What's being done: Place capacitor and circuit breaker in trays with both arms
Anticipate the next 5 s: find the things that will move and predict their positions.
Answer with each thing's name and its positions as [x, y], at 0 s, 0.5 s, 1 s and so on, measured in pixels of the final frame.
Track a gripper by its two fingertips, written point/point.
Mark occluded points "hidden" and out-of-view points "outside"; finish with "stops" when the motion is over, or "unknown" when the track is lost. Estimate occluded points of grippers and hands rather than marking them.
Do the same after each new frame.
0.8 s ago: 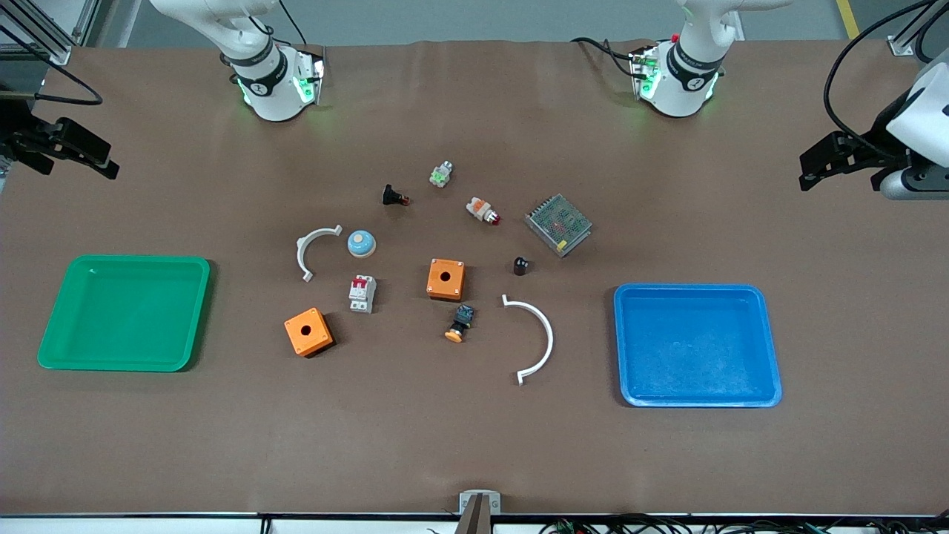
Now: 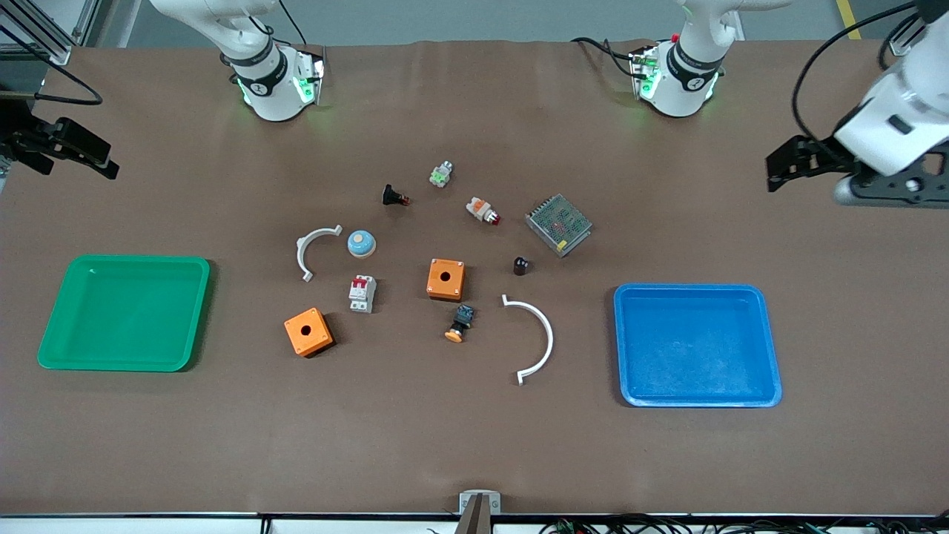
small black capacitor: [520, 266] [520, 266] [520, 266] hidden hidden hidden hidden [693, 324] [706, 347] stops
white and red circuit breaker: [362, 294] [362, 294] [362, 294] [362, 294] [362, 294] [362, 294] [362, 294] [362, 294] [360, 293] [285, 280] [207, 270]
robot's left gripper: [770, 187]/[834, 190] [667, 229]/[723, 229] [532, 259]/[575, 249] [509, 270]/[538, 258] [509, 270]/[529, 262] [513, 270]/[526, 265] [566, 293]/[580, 286] [700, 325]/[713, 317] [704, 351]/[715, 344] [713, 367]/[746, 349] [782, 321]/[836, 312]
robot's right gripper: [55, 169]/[114, 173] [68, 176]/[128, 179] [133, 208]/[190, 205] [230, 242]/[281, 238] [294, 269]/[339, 270] [328, 295]/[368, 296] [338, 293]/[376, 293] [349, 292]/[374, 292] [353, 290]/[369, 290] [313, 274]/[332, 275] [189, 266]/[208, 270]

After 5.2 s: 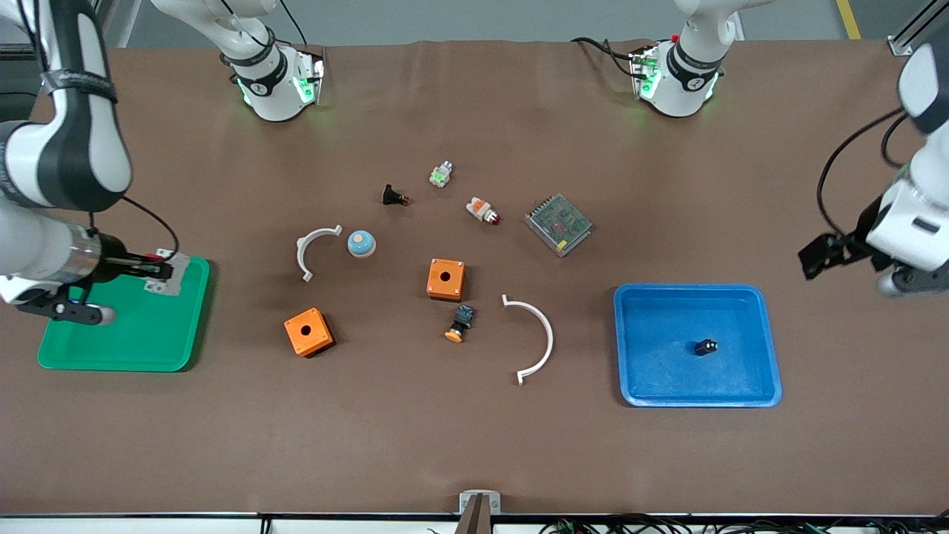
white and red circuit breaker: [166, 273] [124, 293] [113, 308] [115, 310] stops
robot's left gripper: [808, 276]/[870, 268] [822, 196]/[888, 191] [822, 191]/[887, 186] [818, 190]/[882, 186] [818, 190]/[882, 186] [815, 188]/[879, 184] [812, 188]/[876, 184] stops
robot's right gripper: [150, 268]/[170, 272] [107, 291]/[126, 292] [97, 306]/[114, 307] [107, 311]/[123, 312] [103, 311]/[126, 312] [68, 298]/[110, 300] [65, 267]/[114, 268] [70, 241]/[125, 241] [81, 231]/[137, 231] [64, 230]/[122, 233] [56, 230]/[114, 234]

